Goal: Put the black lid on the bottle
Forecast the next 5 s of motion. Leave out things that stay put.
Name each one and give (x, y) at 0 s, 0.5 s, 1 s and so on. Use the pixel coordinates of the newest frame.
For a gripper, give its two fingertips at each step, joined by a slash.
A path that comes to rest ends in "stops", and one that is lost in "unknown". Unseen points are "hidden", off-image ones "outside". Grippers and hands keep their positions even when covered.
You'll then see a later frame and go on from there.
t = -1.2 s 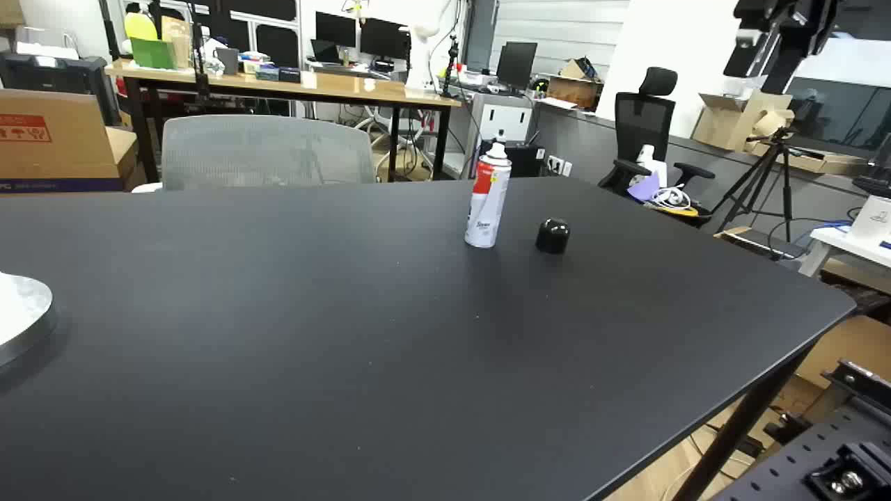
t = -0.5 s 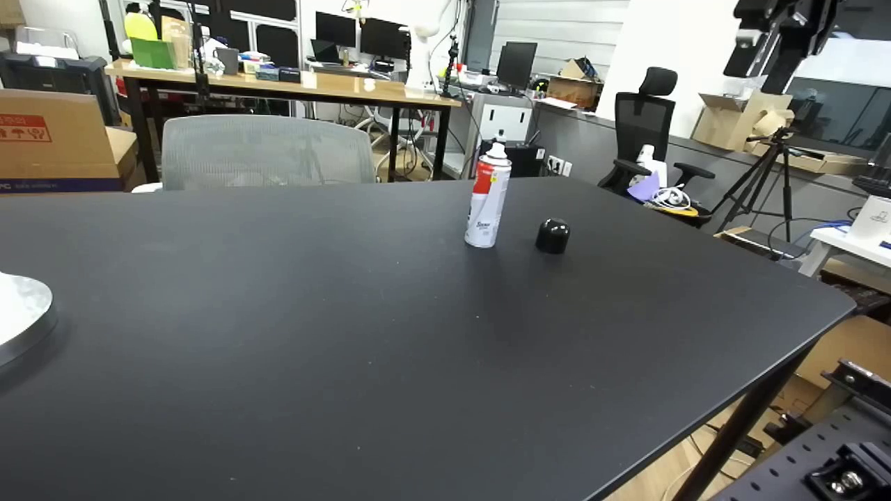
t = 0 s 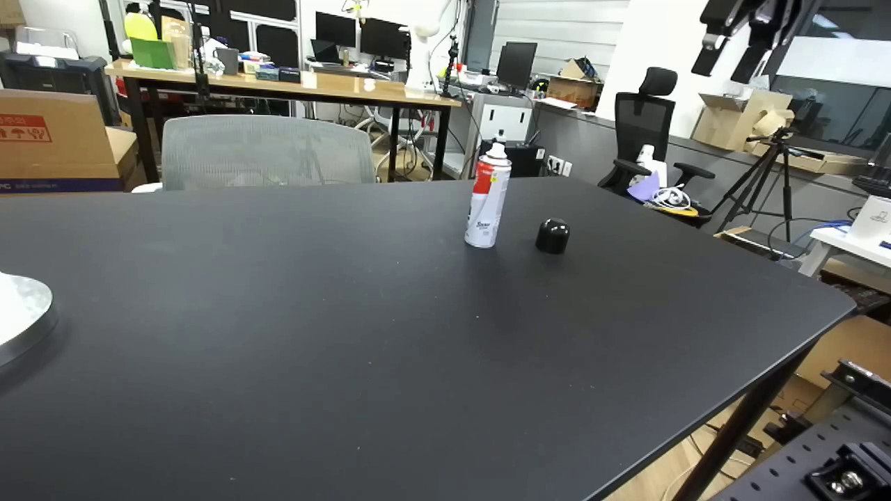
black lid: (553, 237) (553, 237) (553, 237) (553, 237) (553, 237) (553, 237) (553, 237) (553, 237) (545, 230) (537, 197) (533, 150)
gripper: (739, 79)/(704, 73) (663, 102)/(638, 113) (635, 131)/(619, 145) (607, 147)/(592, 163) (581, 186)/(569, 200) (578, 196)/(568, 210) (574, 208)/(566, 221) (572, 228)/(567, 242) (559, 230)/(556, 240) (548, 199)/(544, 210) (552, 142)/(543, 151)

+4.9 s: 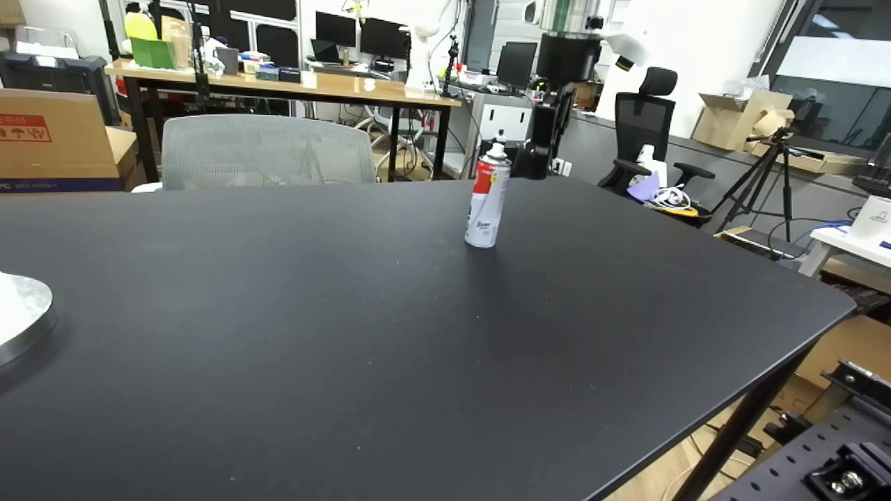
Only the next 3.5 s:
black lid: (530, 161) (538, 118) (529, 105) (517, 108) (505, 126) (500, 138) (501, 145) (506, 151)
gripper: (549, 156)/(541, 166) (558, 113)/(547, 122) (548, 102)/(538, 110) (535, 103)/(525, 109) (523, 126)/(513, 132) (517, 137)/(508, 143) (518, 137)/(509, 144) (525, 131)/(512, 141)

